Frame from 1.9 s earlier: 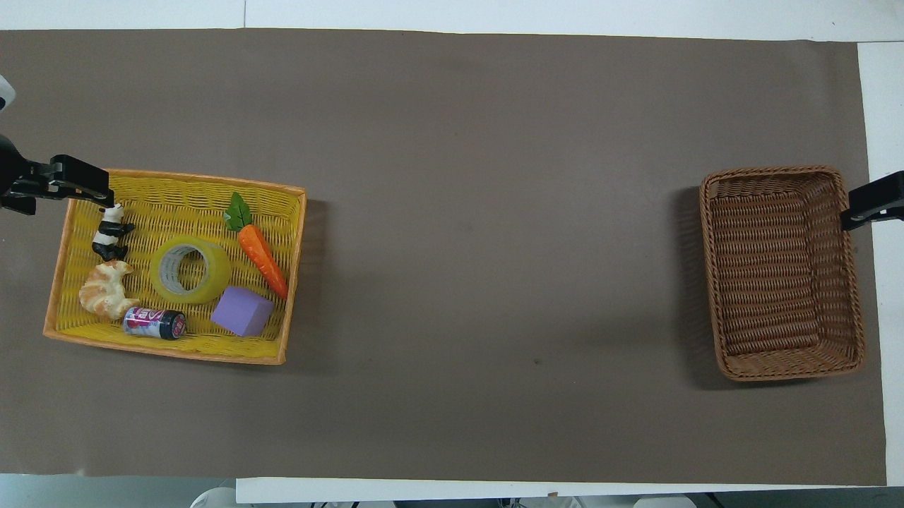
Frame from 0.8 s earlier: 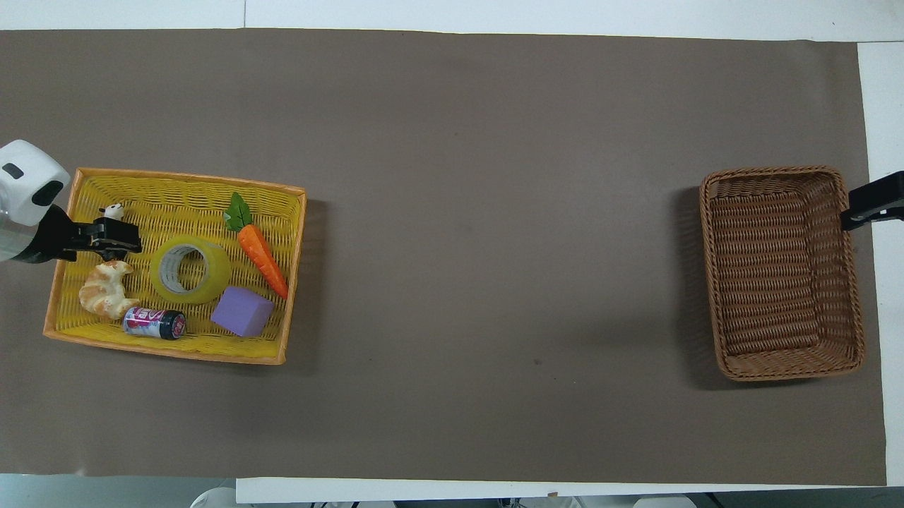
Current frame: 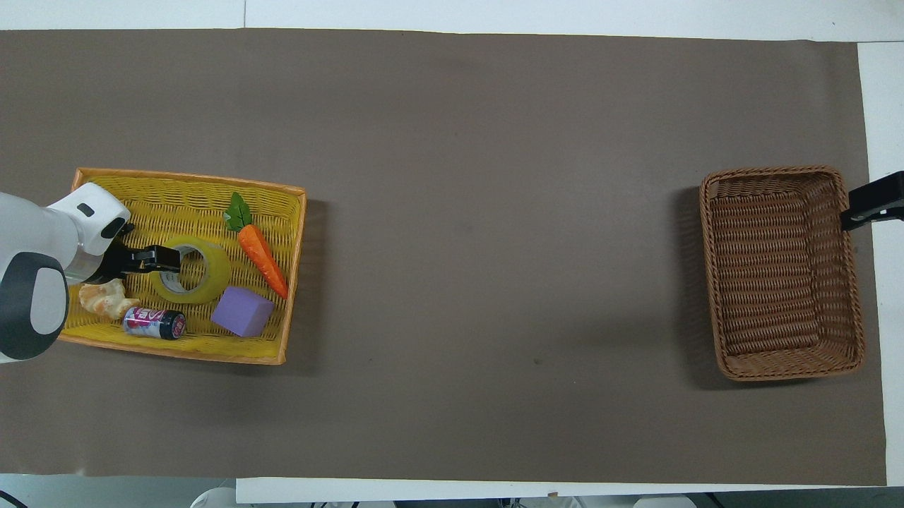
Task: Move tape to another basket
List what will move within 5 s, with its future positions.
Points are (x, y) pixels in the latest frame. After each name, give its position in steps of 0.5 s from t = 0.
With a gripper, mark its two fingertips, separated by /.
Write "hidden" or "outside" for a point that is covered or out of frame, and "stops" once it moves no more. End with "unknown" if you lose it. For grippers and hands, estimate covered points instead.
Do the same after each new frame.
yellow tape roll: (191, 270) (191, 270) (191, 270) (190, 269) (182, 262) (233, 212) (349, 226) (403, 223) (421, 222) (415, 223) (414, 225)
robot's left gripper: (166, 266)/(115, 273) (172, 273)/(130, 279) (181, 280)/(141, 284) (182, 282)/(150, 285) (169, 274)/(156, 276) (203, 215)/(191, 217) (332, 235)/(320, 239) (404, 239)/(391, 244) (399, 231)/(385, 236) stops
robot's right gripper: outside/(848, 221) outside/(848, 221) outside/(848, 221) outside/(848, 221) outside/(848, 221) outside/(848, 221) outside/(848, 221) (895, 223)/(820, 222) (743, 194)/(716, 178) (556, 180)/(527, 163) (493, 196)/(459, 183)

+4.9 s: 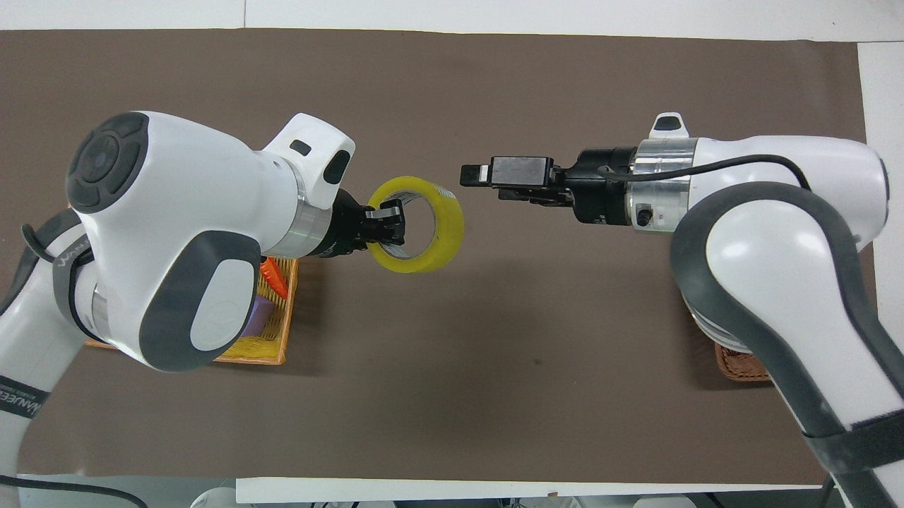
yellow tape roll: (414, 224) (414, 228) (409, 226) (405, 228) (403, 230) (403, 232) (402, 233) (430, 227) (566, 204) (761, 231) (771, 252)
robot's left gripper: (394, 235)/(380, 239) (393, 239)/(379, 244) (387, 237)/(373, 242) (385, 239)/(371, 244) (383, 240)/(370, 245) (383, 243)/(369, 248) (382, 245)/(369, 250) (381, 227)/(326, 249) (221, 180)/(154, 205) (75, 189)/(3, 202) (58, 191)/outside
robot's right gripper: (500, 191)/(465, 178) (467, 213)/(432, 200) (464, 221)/(429, 208) (448, 233)/(413, 219) (445, 231)/(414, 219) (441, 230)/(415, 219) (436, 230)/(414, 221) (439, 230)/(418, 221) (593, 203)/(583, 194) (778, 229)/(776, 220) (800, 255)/(798, 250)

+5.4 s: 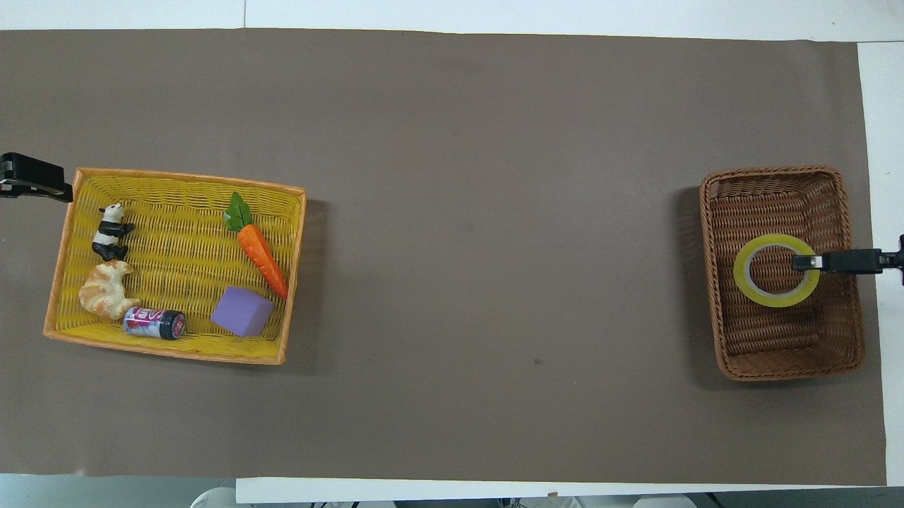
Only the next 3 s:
robot's left gripper: (54, 194)/outside (63, 202)/outside (80, 202)/(4, 209) (75, 195)/outside (67, 184)/outside (64, 172)/outside (60, 173)/outside
robot's right gripper: (793, 263)/(790, 262) (779, 270)/(774, 270) (791, 270)/(782, 273) (858, 232)/(828, 245) (897, 216)/(840, 224) outside/(848, 229) outside/(831, 222)

